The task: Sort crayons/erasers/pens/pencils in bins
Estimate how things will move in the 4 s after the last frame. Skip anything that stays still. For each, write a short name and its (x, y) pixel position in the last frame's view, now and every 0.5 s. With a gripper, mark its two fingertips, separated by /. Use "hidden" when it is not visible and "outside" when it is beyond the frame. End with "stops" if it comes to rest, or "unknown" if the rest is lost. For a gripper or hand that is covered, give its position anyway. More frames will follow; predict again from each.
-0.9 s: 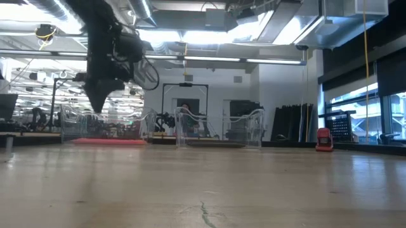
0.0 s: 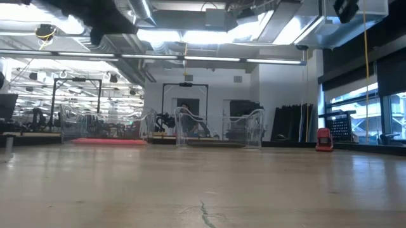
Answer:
robot's left gripper: (137, 30)/(137, 30) (121, 34)/(121, 34) (111, 39)/(111, 39) (112, 58)/(112, 58) stops
robot's right gripper: outside outside (338, 7)/(338, 7) (330, 36)/(330, 37) (320, 55)/(320, 56) stops

